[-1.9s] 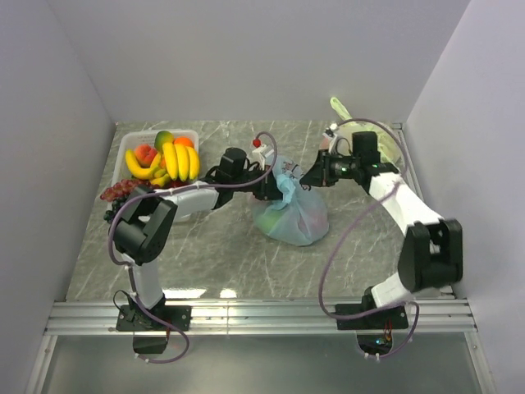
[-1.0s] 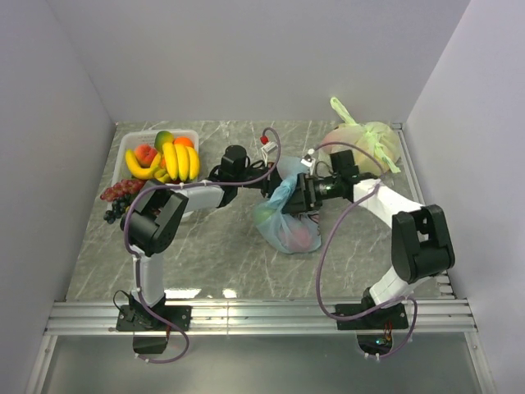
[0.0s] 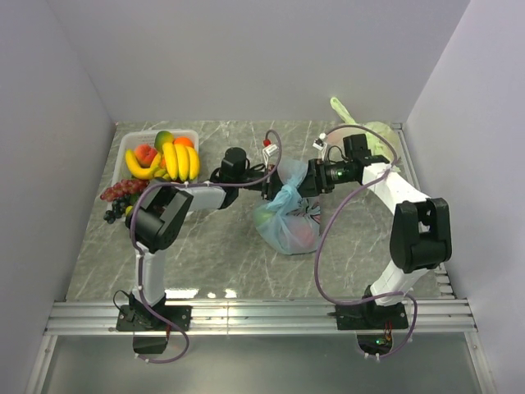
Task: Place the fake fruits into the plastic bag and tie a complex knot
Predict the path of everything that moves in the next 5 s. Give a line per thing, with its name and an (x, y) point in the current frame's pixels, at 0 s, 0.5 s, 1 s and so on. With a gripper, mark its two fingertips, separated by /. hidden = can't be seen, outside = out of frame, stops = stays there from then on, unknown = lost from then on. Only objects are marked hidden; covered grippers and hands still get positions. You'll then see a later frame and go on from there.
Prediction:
robot's right gripper: (293, 196)/(302, 194) (280, 185)/(289, 186) (291, 197)/(298, 197) (292, 201)/(297, 199) (271, 197)/(277, 196) (264, 190)/(270, 191) (288, 195)/(295, 193) (293, 193)/(296, 192) (290, 190)/(295, 190) (278, 201)/(287, 202) (277, 202)/(285, 203)

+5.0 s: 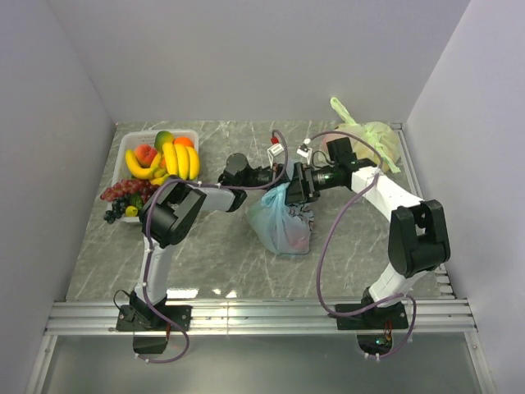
robot's left gripper: (305, 202)/(305, 202) (305, 202)/(305, 202) (305, 204)/(304, 204) (305, 204)/(304, 205) (304, 202)/(304, 203) (304, 202)/(303, 204) (303, 203)/(302, 204) (301, 203)/(300, 204) (290, 194)/(290, 195) (267, 159)/(270, 163) (260, 187)/(262, 197)
robot's right gripper: (279, 202)/(288, 203) (306, 200)/(311, 200) (302, 198)/(307, 199) (300, 201)/(305, 203) (312, 202)/(319, 198) (310, 209)/(317, 194) (300, 202)/(305, 189) (299, 198)/(299, 198) stops

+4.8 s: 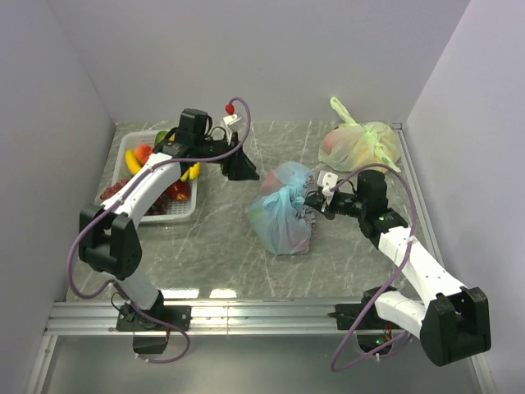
robot's left gripper: (256, 170)/(260, 177) (268, 195)/(269, 207) (258, 197)/(258, 197) (241, 197)/(241, 197) (242, 180)/(248, 188) (222, 142)/(241, 155) (228, 177)/(242, 189) (233, 183)/(244, 194) stops
robot's right gripper: (301, 201)/(301, 201) (302, 200)/(302, 200) (308, 201)/(308, 201) (326, 202)/(326, 202) (322, 193)/(330, 175) (325, 172)/(343, 153) (319, 213)/(329, 195) (312, 200)/(325, 186) (311, 205)/(323, 200) (310, 209)/(318, 206) (310, 203)/(318, 201)

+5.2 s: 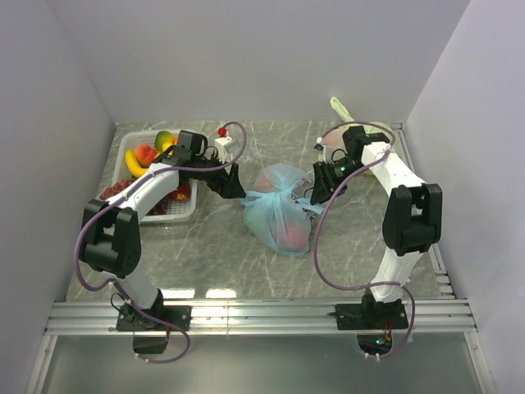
blue plastic bag of fruit: (280, 209) (281, 210) (281, 210) (281, 210) (281, 210) (281, 210) (283, 209) (270, 206) (263, 204) (263, 204) (266, 201)
robot's left gripper: (234, 185)/(246, 195) (234, 185)/(246, 196) (231, 187)/(244, 200) (236, 179)/(249, 199) (249, 180)/(259, 198) (254, 187)/(254, 187) (229, 190)/(229, 190) (199, 185)/(199, 185) (219, 185)/(221, 189) (221, 186)/(224, 191) (222, 189)/(222, 189)
robot's right gripper: (311, 203)/(318, 203) (310, 219)/(319, 213) (314, 218)/(317, 215) (316, 214)/(316, 214) (313, 216)/(316, 213) (321, 217)/(321, 217) (337, 209)/(337, 209) (382, 221)/(382, 221) (335, 190)/(348, 184) (293, 196)/(300, 178) (304, 194)/(304, 194)

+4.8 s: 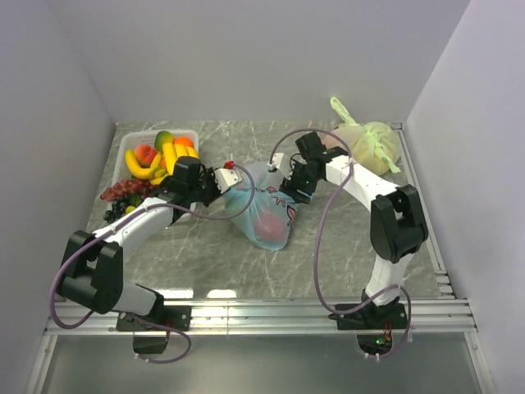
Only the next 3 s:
blue plastic bag of fruit: (263, 204) (268, 196) (271, 176) (269, 149) stops
robot's left gripper: (222, 186)/(224, 191) (217, 183)/(217, 183) (220, 161)/(220, 161) (227, 153)/(227, 153) (225, 143)/(235, 150) (217, 113)/(240, 126) (206, 172)/(228, 180)
robot's right gripper: (296, 201)/(301, 185) (319, 181)/(319, 181) (319, 161)/(319, 161) (310, 157)/(310, 157) (309, 152)/(315, 147) (307, 127)/(326, 118) (309, 194)/(331, 189)

